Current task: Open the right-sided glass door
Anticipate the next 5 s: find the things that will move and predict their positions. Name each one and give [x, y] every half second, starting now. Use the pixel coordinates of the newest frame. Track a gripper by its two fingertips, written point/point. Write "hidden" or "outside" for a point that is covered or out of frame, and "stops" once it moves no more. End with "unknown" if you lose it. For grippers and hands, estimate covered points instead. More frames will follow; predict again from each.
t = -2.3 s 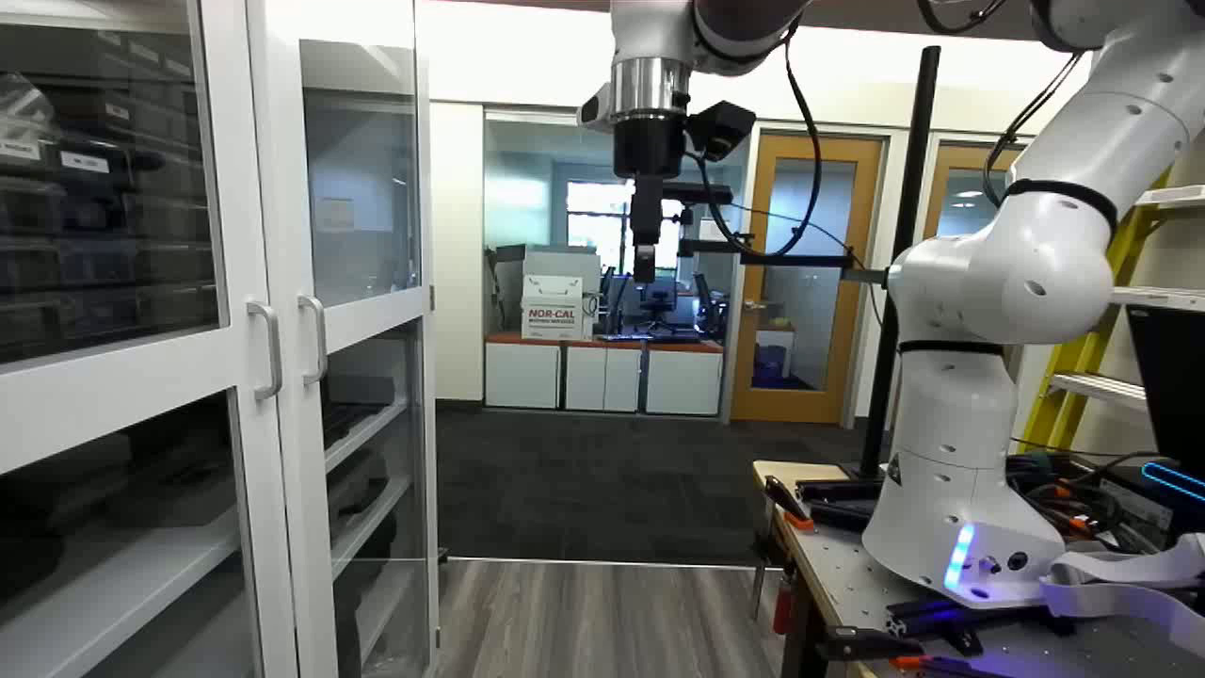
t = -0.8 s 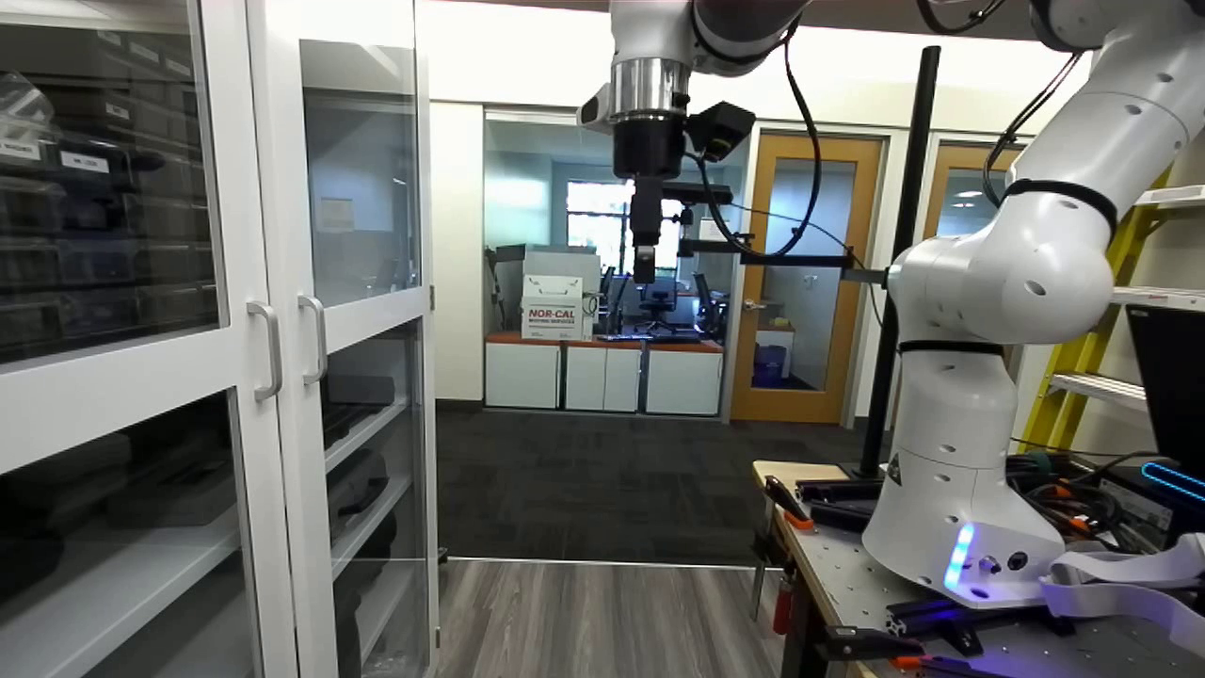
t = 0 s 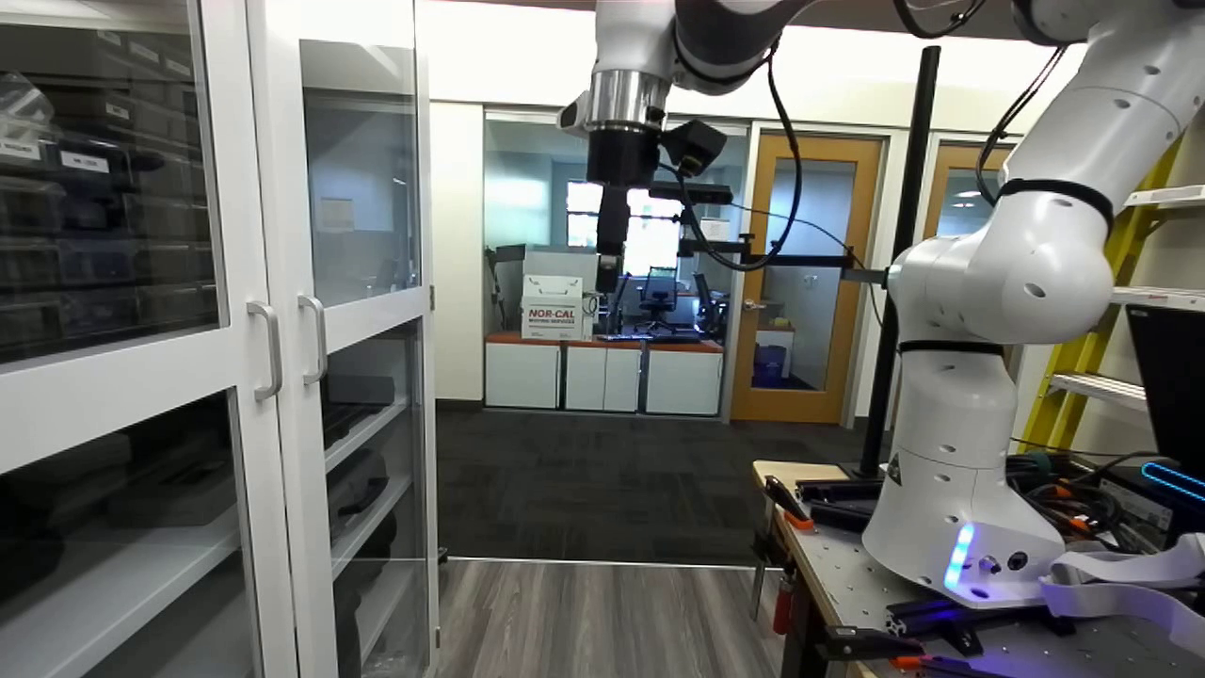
gripper: [606, 286]/[603, 292] [551, 306]/[540, 315] [515, 315]/[496, 325] [514, 316]/[495, 326] [496, 319]/[474, 330] [469, 325]/[442, 336] [443, 315]/[413, 325] [403, 327]/[368, 340] [367, 333]/[327, 347] [347, 334]/[306, 347] [326, 348]/[306, 356]

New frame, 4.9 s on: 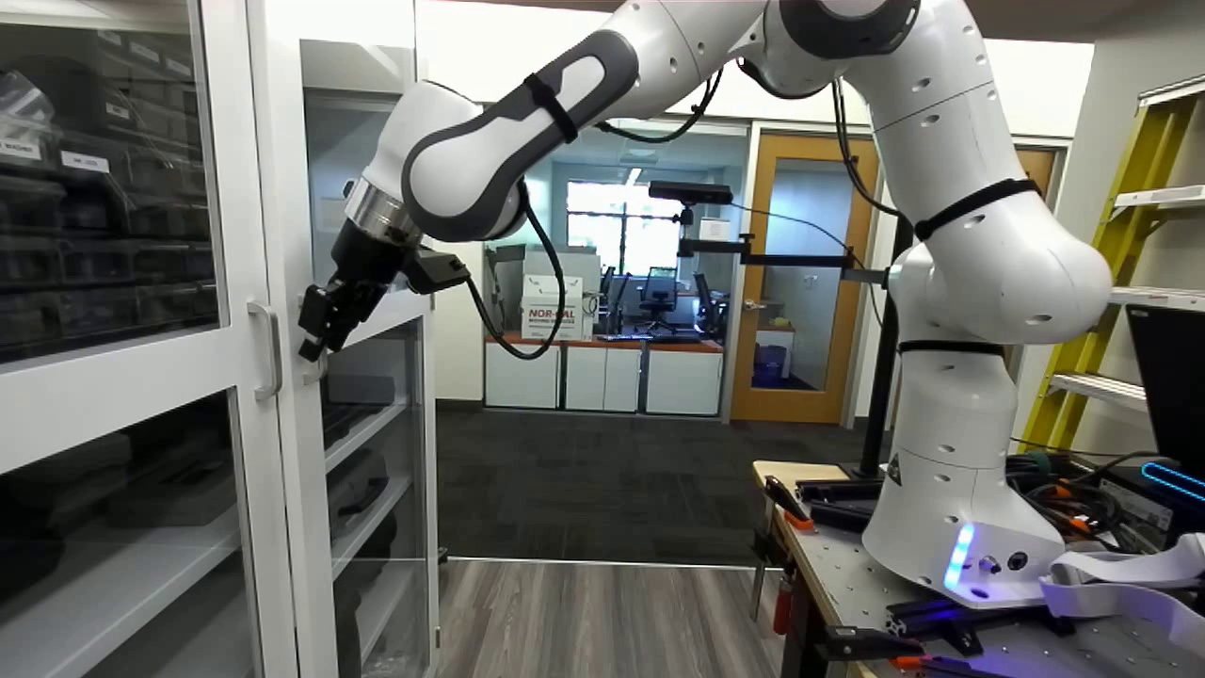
white-framed glass cabinet door: [361, 331] [360, 331] [366, 332] [374, 333] [383, 334] [403, 335] [428, 336] [458, 337] [482, 337] [493, 337] [495, 337]
gripper: [330, 347]/[307, 356] [312, 350]/[306, 353] [316, 350]/[309, 353] [337, 351]/[331, 354] [368, 352]/[364, 355] [405, 353]/[402, 355] [449, 352]/[448, 355] [502, 345]/[500, 349] [547, 324]/[547, 332] [562, 316]/[563, 327] [564, 315]/[567, 326]

